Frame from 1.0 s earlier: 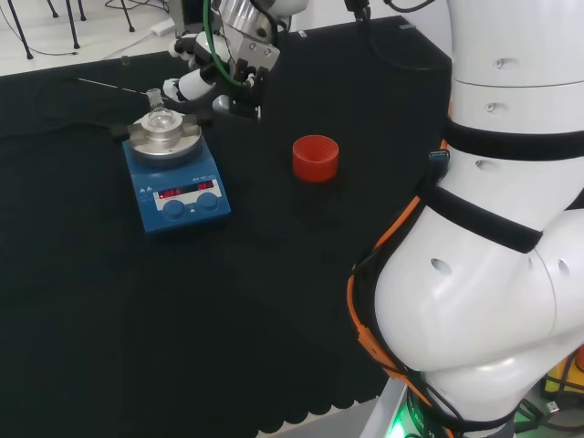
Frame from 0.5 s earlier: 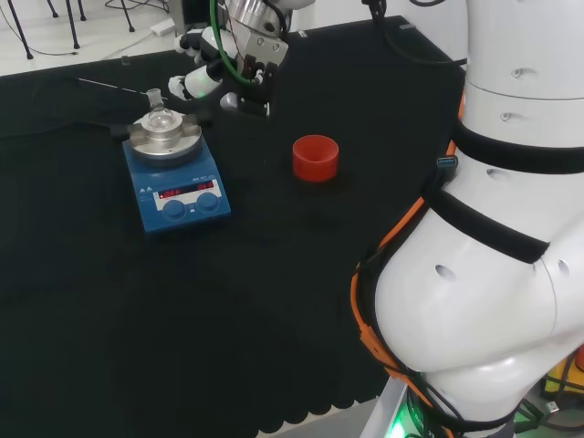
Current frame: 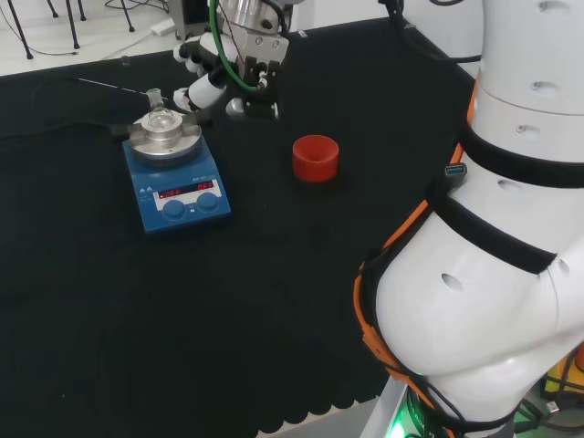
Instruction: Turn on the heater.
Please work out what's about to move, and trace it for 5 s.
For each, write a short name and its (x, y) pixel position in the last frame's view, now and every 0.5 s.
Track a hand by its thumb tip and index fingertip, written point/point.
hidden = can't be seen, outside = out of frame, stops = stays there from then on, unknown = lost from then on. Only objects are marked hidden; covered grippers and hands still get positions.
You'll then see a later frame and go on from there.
five-fingered robot hand: (178, 99)/(178, 56) (193, 122)/(180, 84) (192, 137)/(172, 100) (192, 151)/(165, 116) (193, 164)/(159, 131) (198, 172)/(163, 143) (203, 180)/(166, 156) (207, 190)/(169, 170) (207, 201)/(168, 185) (203, 211)/(165, 197) (201, 214)/(164, 203)

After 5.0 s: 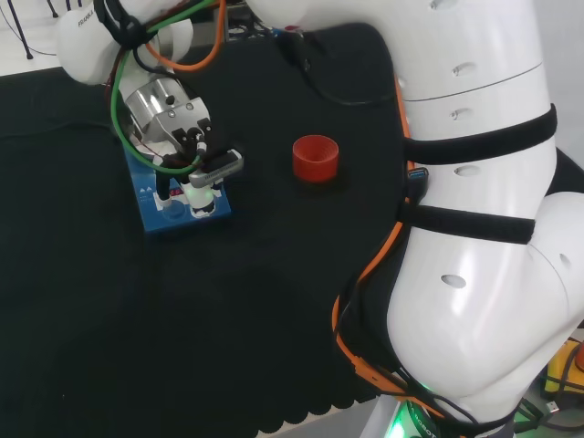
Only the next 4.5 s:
five-fingered robot hand: (201, 214)/(164, 203) (204, 214)/(169, 205) (205, 213)/(170, 204) (205, 212)/(170, 203) (206, 212)/(171, 203) (207, 212)/(173, 204) (208, 212)/(174, 204) (208, 213)/(174, 206) (210, 215)/(176, 210) (211, 214)/(177, 209)

